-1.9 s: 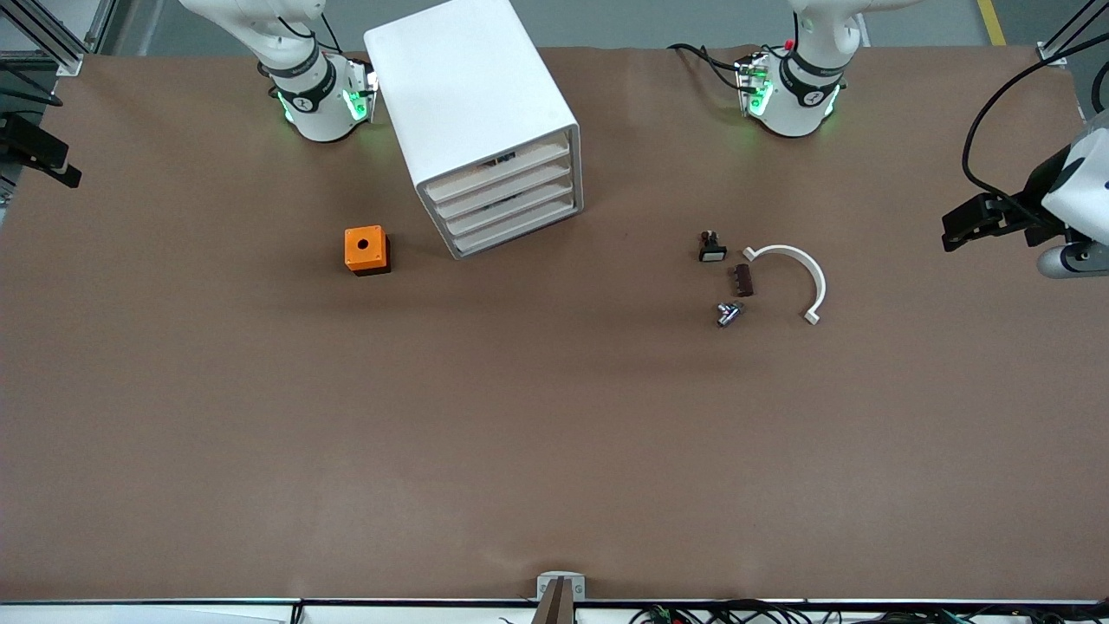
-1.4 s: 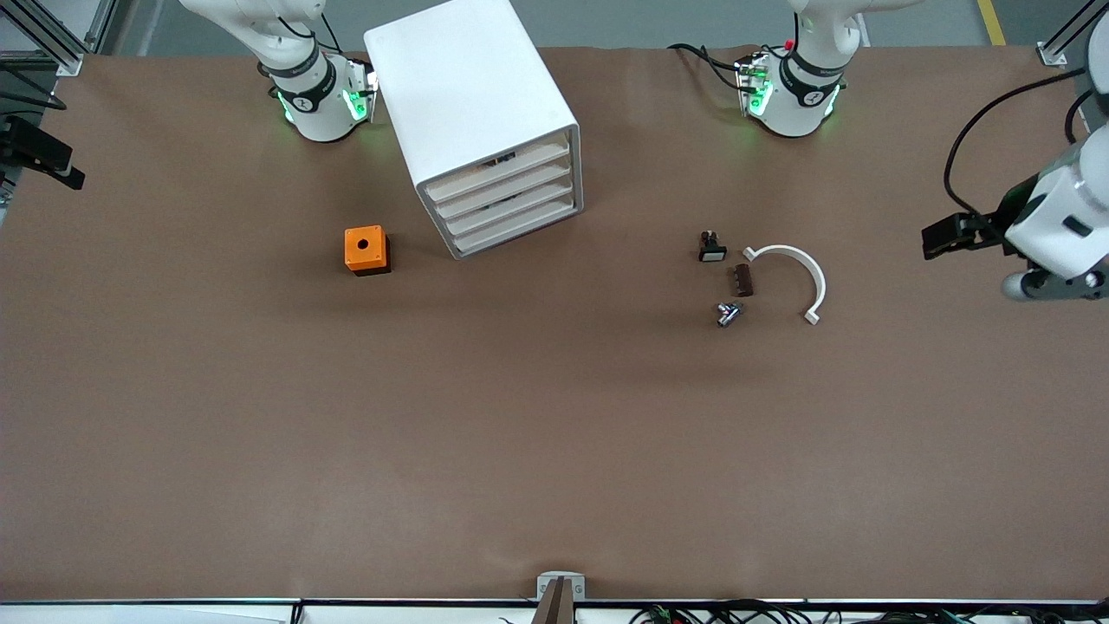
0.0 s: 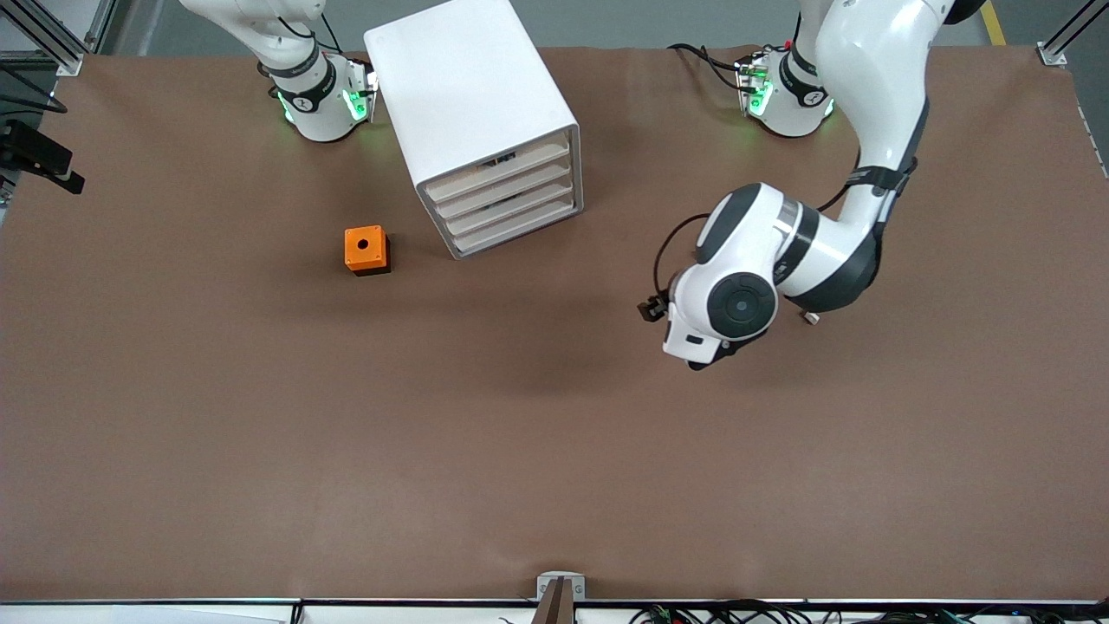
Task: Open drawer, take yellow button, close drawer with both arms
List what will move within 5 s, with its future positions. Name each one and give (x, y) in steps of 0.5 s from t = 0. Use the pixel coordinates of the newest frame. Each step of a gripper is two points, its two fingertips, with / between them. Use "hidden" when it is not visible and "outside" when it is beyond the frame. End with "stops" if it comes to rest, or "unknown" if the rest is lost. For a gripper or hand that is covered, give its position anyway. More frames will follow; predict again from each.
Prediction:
white drawer: (475, 109) (475, 109) (475, 109) (475, 109) (475, 109) (475, 109) (475, 109) (475, 109) (480, 121) (496, 161) (513, 200)
robot's left gripper: (654, 300)/(699, 275) (598, 271)/(631, 232) (587, 255)/(601, 205) (592, 226)/(605, 179) (578, 218)/(581, 178) (560, 207)/(561, 172) (539, 186)/(537, 160) (526, 165)/(524, 144) (532, 168)/(532, 164) (571, 231)/(571, 227) (577, 256)/(575, 228)
robot's right gripper: (3, 185)/(79, 187) (3, 186)/(79, 187) (6, 188)/(82, 189) (13, 195)/(88, 199) (68, 259)/(136, 261) (115, 270)/(178, 286) (245, 271)/(296, 301) (327, 256)/(369, 294) (383, 244)/(418, 287) (433, 218)/(465, 263) (492, 212)/(520, 255)

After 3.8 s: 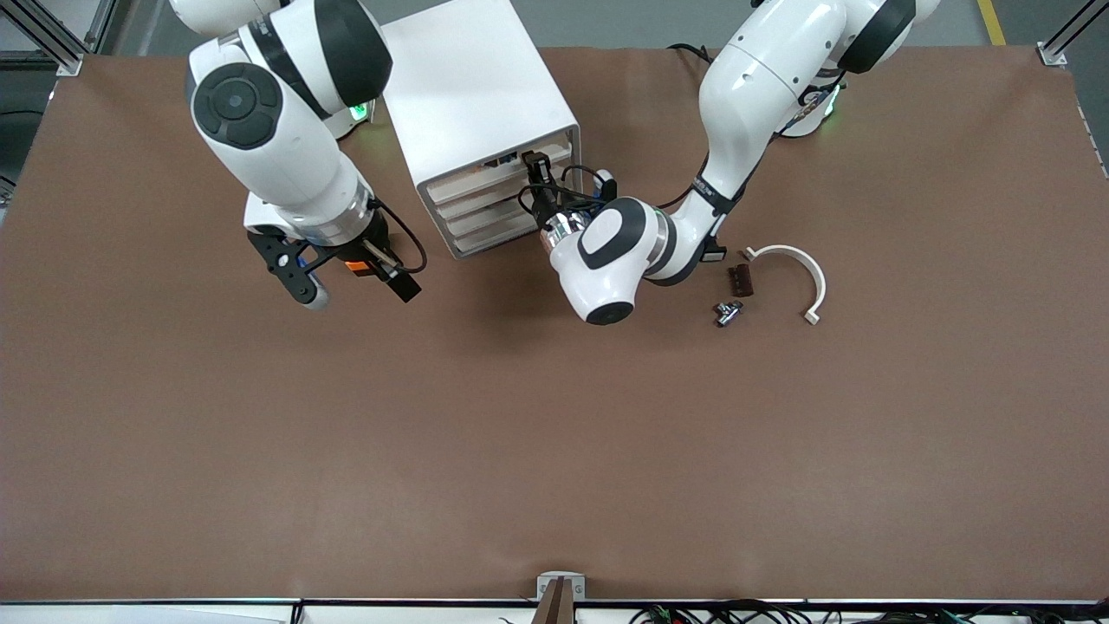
white drawer: (475, 109) (491, 149) (508, 188) (515, 205) stops
yellow button with black body: hidden hidden (513, 237) (514, 237) (515, 237) (516, 237) (516, 237) (490, 239) (340, 294) (241, 342) (152, 388)
robot's left gripper: (526, 158)/(526, 153) (567, 221)/(566, 218) (575, 249)/(573, 230) (581, 270)/(578, 232) (618, 310)/(616, 267) (656, 343)/(661, 293) (694, 363)/(700, 309) (720, 364)/(729, 309) (738, 363)/(757, 311) (735, 356)/(766, 311) (695, 345)/(736, 310)
robot's right gripper: (373, 249)/(410, 291) (414, 227)/(447, 272) (477, 210)/(506, 254) (502, 215)/(530, 258) (513, 214)/(540, 256) (520, 217)/(545, 254) (526, 228)/(537, 245) (506, 225)/(520, 243) (350, 278)/(371, 292) (190, 339)/(214, 345) (114, 382)/(136, 382)

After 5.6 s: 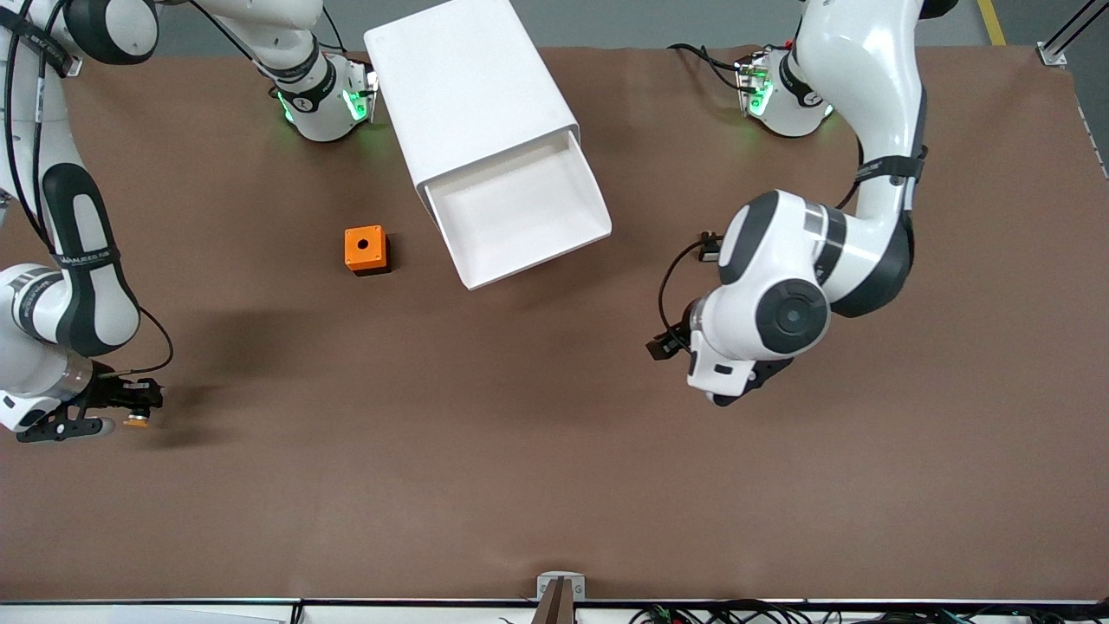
yellow button with black body: (137, 413) (154, 414) (163, 414) stops
robot's left gripper: (658, 341)/(703, 312) (627, 334)/(675, 310) (629, 336)/(677, 312) (634, 338)/(682, 313) (634, 336)/(682, 311) (634, 333)/(682, 309) (629, 333)/(677, 310) (620, 339)/(671, 324) (589, 328)/(640, 317) (551, 285)/(601, 276) (523, 258)/(573, 249)
robot's right gripper: (135, 404)/(156, 402) (150, 411)/(170, 407) (146, 415)/(173, 409) (127, 419)/(175, 409) (126, 400)/(173, 395) (108, 354)/(160, 356) (92, 299)/(151, 307) (88, 288)/(149, 299) (66, 260)/(130, 271) (52, 226)/(119, 238) (32, 183)/(104, 195)

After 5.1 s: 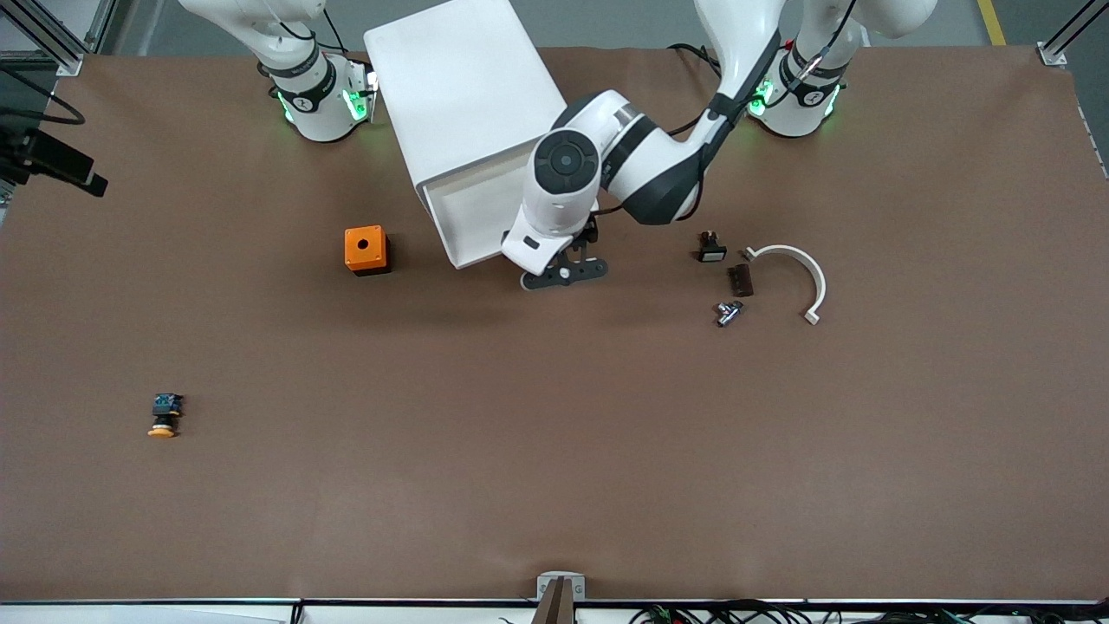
white drawer: (504, 184) (493, 155) (481, 126) (475, 109) stops
robot's left gripper: (520, 254)/(570, 245) (495, 218)/(543, 210) (486, 204)/(533, 193) (488, 207)/(534, 196) (519, 262)/(566, 245) (645, 352)/(690, 322) (792, 370)/(838, 340) (875, 319)/(932, 294) (924, 235)/(991, 219) (914, 211)/(982, 196) (908, 206)/(975, 191)
robot's right gripper: (31, 177)/(103, 188) (53, 169)/(124, 179) (46, 172)/(116, 183) (53, 161)/(119, 172) (39, 170)/(109, 179) (30, 174)/(102, 180) stops

